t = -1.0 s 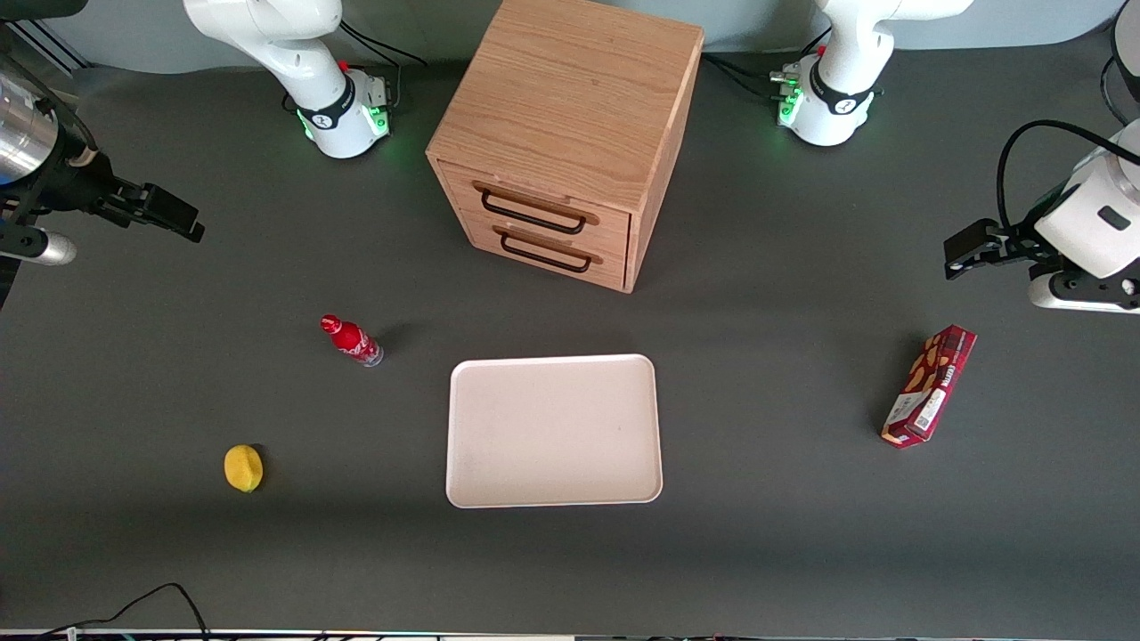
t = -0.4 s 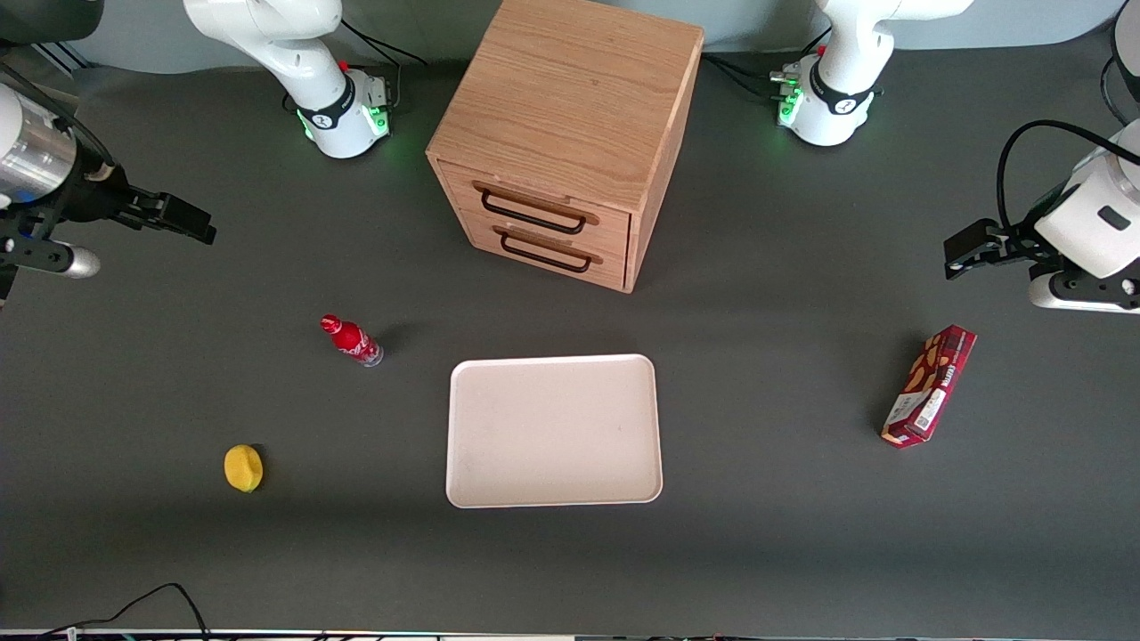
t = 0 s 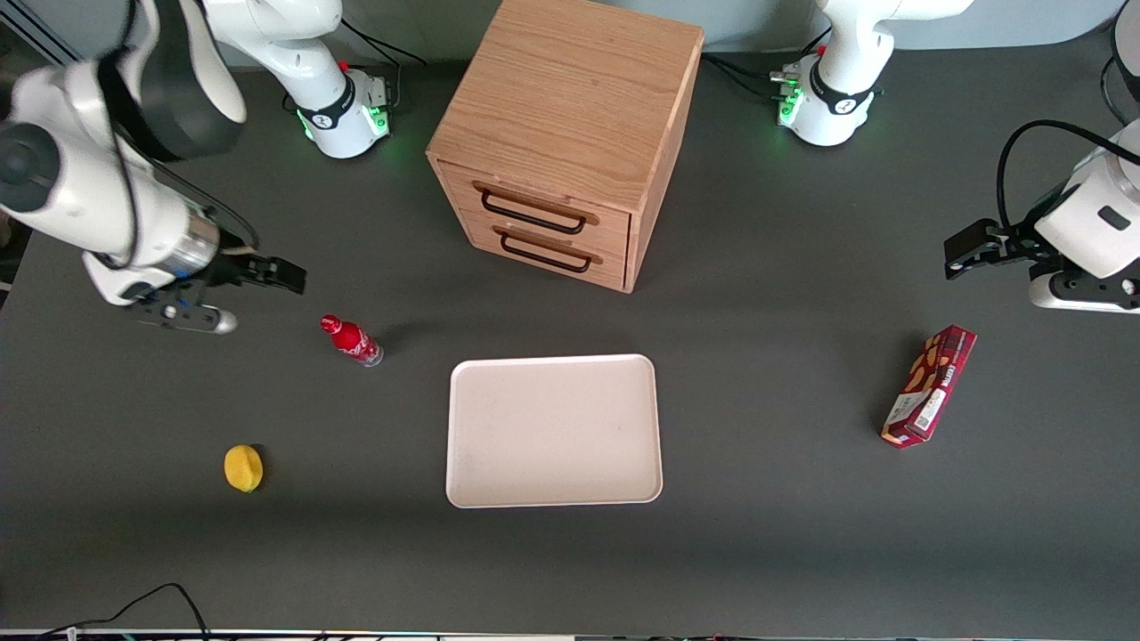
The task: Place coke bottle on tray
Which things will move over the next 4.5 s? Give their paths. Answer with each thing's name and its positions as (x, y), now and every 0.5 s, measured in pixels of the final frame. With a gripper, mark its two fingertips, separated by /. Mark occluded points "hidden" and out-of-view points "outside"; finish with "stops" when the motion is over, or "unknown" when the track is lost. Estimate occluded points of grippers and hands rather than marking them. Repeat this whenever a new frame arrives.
red coke bottle: (353, 340) (353, 340) (353, 340) (349, 338) (322, 320) (301, 318) (412, 404) (456, 449) (462, 459) (463, 459)
gripper: (243, 279)/(300, 287) (303, 311)/(351, 317) (317, 325)/(354, 329) (330, 328)/(346, 330) (291, 301)/(309, 303) (260, 294)/(281, 297) (395, 400)/(411, 410) (443, 438)/(457, 449) (431, 439)/(459, 462) (292, 326)/(357, 347)

